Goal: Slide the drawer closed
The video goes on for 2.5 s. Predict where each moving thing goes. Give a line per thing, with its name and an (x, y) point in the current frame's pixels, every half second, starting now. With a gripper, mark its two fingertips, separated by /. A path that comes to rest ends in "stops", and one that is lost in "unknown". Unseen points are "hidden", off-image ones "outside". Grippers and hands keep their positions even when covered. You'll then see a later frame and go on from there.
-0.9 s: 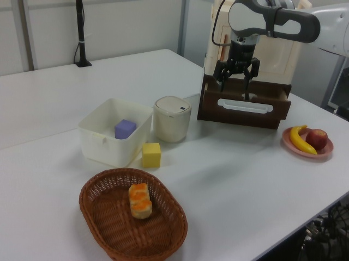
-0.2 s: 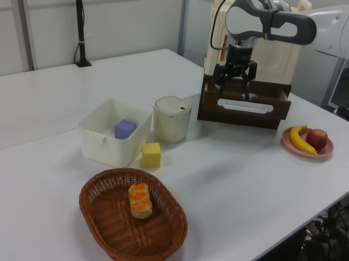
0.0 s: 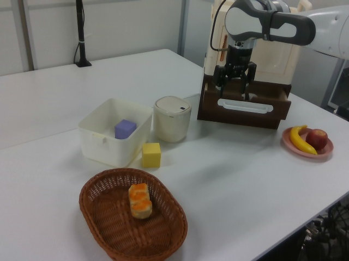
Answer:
dark brown drawer with white handle: (246, 102) (246, 102) (246, 101) (246, 97) (245, 93) (245, 93)
gripper: (241, 92)/(220, 95) (232, 102)/(227, 103) (228, 111)/(226, 111) (241, 108)/(239, 107) (246, 103)/(244, 103) (245, 103)/(242, 103)

